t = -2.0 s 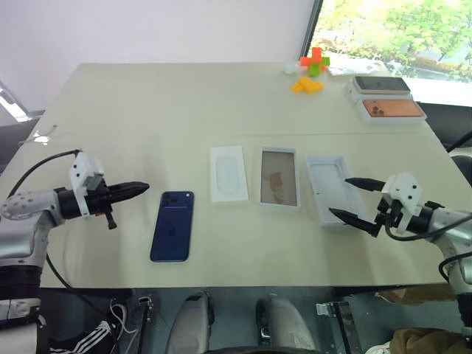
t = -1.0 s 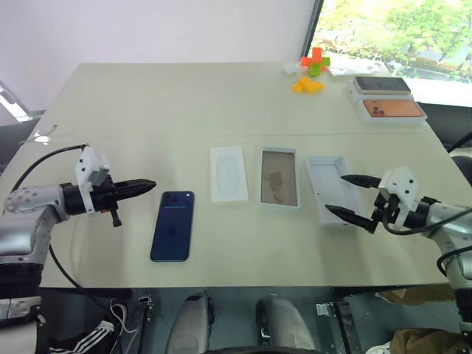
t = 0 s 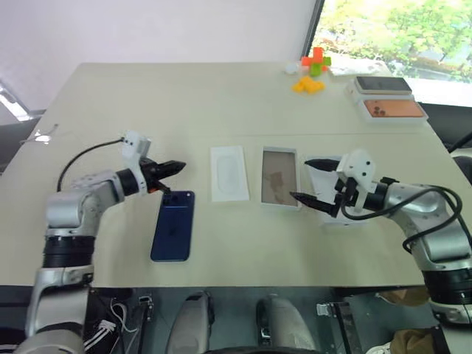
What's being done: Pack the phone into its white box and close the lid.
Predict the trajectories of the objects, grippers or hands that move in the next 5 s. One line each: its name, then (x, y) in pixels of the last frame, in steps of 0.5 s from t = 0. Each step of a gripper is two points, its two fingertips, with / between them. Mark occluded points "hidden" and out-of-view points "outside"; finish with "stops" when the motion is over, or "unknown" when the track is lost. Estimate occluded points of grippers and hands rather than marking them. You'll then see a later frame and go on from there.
white insert tray: (229, 173) (229, 173) (229, 173) (229, 173) (229, 173) (226, 171) (244, 160) (267, 162) (281, 171) (278, 175) (278, 176)
left gripper: (186, 164)/(182, 165) (209, 165)/(205, 167) (214, 171)/(209, 176) (227, 173)/(219, 178) (222, 176)/(216, 178) (214, 170)/(212, 172) (230, 159)/(229, 160) (254, 161)/(253, 162) (268, 169)/(266, 170) (270, 169)/(264, 173) (266, 164)/(255, 168)
right gripper: (289, 193)/(304, 162) (288, 195)/(303, 165) (286, 195)/(302, 164) (284, 195)/(298, 164) (284, 194)/(299, 163) (285, 196)/(299, 165) (295, 194)/(308, 163) (302, 196)/(316, 165) (305, 195)/(319, 165) (305, 195)/(319, 164) (300, 191)/(312, 165)

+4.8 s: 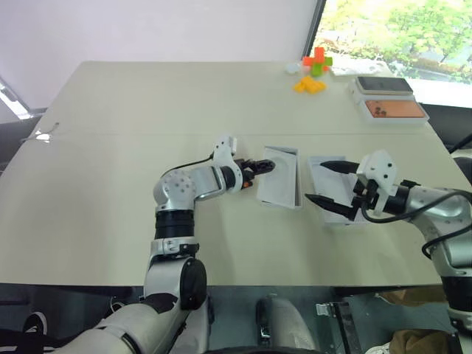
left gripper: (275, 164)/(263, 172) (252, 164)/(241, 161) (230, 164)/(220, 150) (223, 161)/(213, 143) (223, 157)/(213, 140) (222, 153)/(212, 136) (213, 159)/(203, 143) (202, 166)/(193, 150) (186, 170)/(177, 157) (163, 175)/(154, 166) (154, 173)/(143, 166)
right gripper: (305, 195)/(319, 164) (292, 186)/(302, 167) (280, 178)/(284, 171) (272, 182)/(273, 181) (272, 180)/(274, 179) (273, 178)/(274, 177) (271, 179)/(273, 174) (269, 176)/(273, 166) (255, 181)/(262, 166) (239, 183)/(241, 176) (234, 181)/(235, 179)

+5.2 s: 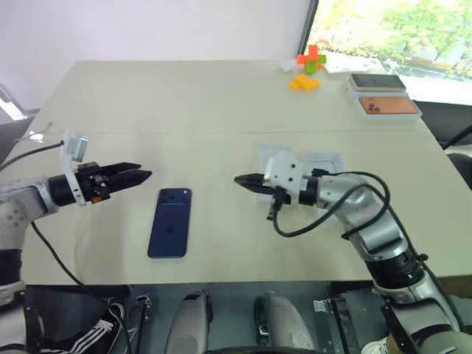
dark blue phone: (173, 225) (173, 225) (173, 225) (173, 225) (172, 224) (172, 222) (170, 221) (170, 221) (167, 220) (164, 219) (163, 219)
left gripper: (153, 173)/(142, 166) (134, 207)/(127, 206) (144, 221)/(136, 221) (156, 222)/(147, 223) (160, 218)/(150, 222) (168, 215)/(155, 220) (170, 214)/(156, 219) (171, 211)/(158, 217) (172, 209)/(160, 214) (173, 207)/(163, 212) (172, 209)/(165, 213)
right gripper: (234, 180)/(235, 178) (212, 203)/(212, 201) (215, 212)/(216, 210) (201, 221)/(203, 220) (197, 222)/(198, 221) (191, 218)/(192, 216) (189, 217)/(190, 215) (188, 218)/(189, 216) (186, 217)/(187, 215) (184, 216)/(185, 214) (187, 208)/(188, 207)

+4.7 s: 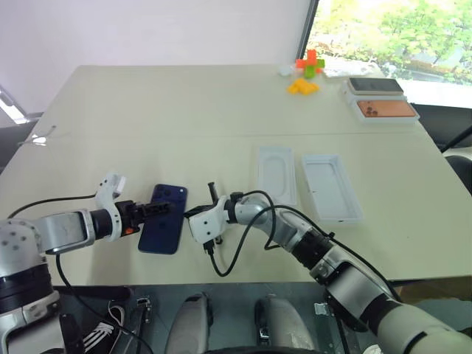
white insert tray: (278, 174) (278, 174) (278, 174) (278, 174) (278, 174) (275, 175) (268, 176) (250, 180) (238, 185) stops
white box base with brown interior: (280, 177) (280, 177) (280, 177) (280, 177) (277, 175) (274, 176) (268, 177) (250, 182) (238, 186) stops
dark blue phone: (164, 219) (163, 219) (162, 218) (170, 201) (175, 191) (177, 190) (179, 189) (180, 182) (180, 177) (181, 176) (189, 173)
left gripper: (173, 206)/(164, 212) (171, 211)/(165, 215) (170, 215)/(167, 218) (176, 195)/(174, 198) (181, 186)/(179, 189) (183, 184)/(181, 187) (185, 183)/(183, 186) (186, 176)/(184, 179) (186, 171)/(184, 174) (187, 170)/(184, 173) (195, 168)/(192, 171)
right gripper: (184, 215)/(184, 214) (190, 204)/(191, 202) (196, 192)/(197, 191) (225, 191)/(236, 166) (255, 213)/(261, 180) (264, 214)/(267, 193) (263, 211)/(264, 199) (244, 215)/(246, 203) (230, 220)/(233, 206) (228, 220)/(232, 201) (242, 203)/(249, 175)

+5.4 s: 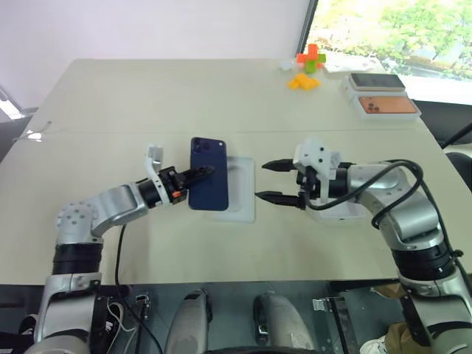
dark blue phone: (209, 174) (219, 180) (226, 183) (233, 187) stops
left gripper: (215, 169)/(212, 172) (225, 174)/(222, 177) (231, 177)/(227, 180) (237, 179)/(232, 183) (243, 171)/(226, 183) (240, 171)/(224, 182) (235, 169)/(222, 178) (228, 163)/(220, 167) (221, 159)/(218, 161) (214, 161)/(211, 163) (214, 168)/(211, 169)
right gripper: (254, 194)/(261, 167) (251, 196)/(259, 164) (250, 198)/(258, 164) (249, 199)/(257, 164) (247, 199)/(255, 164) (246, 200)/(253, 164) (246, 199)/(253, 163) (246, 187)/(251, 162) (242, 177)/(243, 171) (229, 192)/(230, 189) (228, 199)/(230, 197)

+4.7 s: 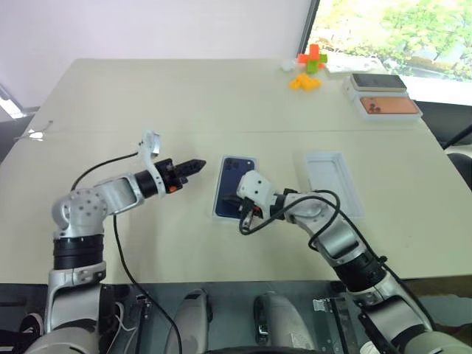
white insert tray: (235, 188) (235, 188) (235, 188) (235, 188) (235, 188) (250, 189) (265, 190) (272, 191) (276, 191) (282, 191) (283, 191)
white box base with brown interior: (235, 189) (235, 189) (235, 189) (235, 189) (235, 189) (250, 190) (265, 191) (272, 191) (276, 191) (282, 192) (283, 192)
dark blue phone: (234, 188) (234, 188) (234, 188) (234, 188) (234, 188) (249, 189) (264, 191) (271, 191) (276, 191) (281, 192) (282, 192)
white box lid: (332, 185) (332, 185) (332, 185) (332, 185) (332, 185) (333, 186) (336, 186) (338, 186) (339, 185) (341, 184) (342, 183)
left gripper: (206, 162)/(204, 164) (218, 172)/(216, 173) (210, 170)/(208, 172) (203, 169)/(200, 170) (210, 184)/(207, 186) (229, 191)/(227, 192) (244, 194)/(242, 195) (251, 193)/(249, 195) (256, 192)/(254, 194) (261, 193)/(259, 195) (262, 193)/(260, 195)
right gripper: (223, 198)/(224, 196) (232, 199)/(233, 197) (243, 190)/(245, 188) (255, 181)/(256, 179) (261, 190)/(262, 189) (271, 193)/(272, 192) (284, 194)/(285, 192) (291, 194)/(292, 192) (296, 195)/(296, 193) (301, 195)/(302, 193) (302, 195)/(302, 192)

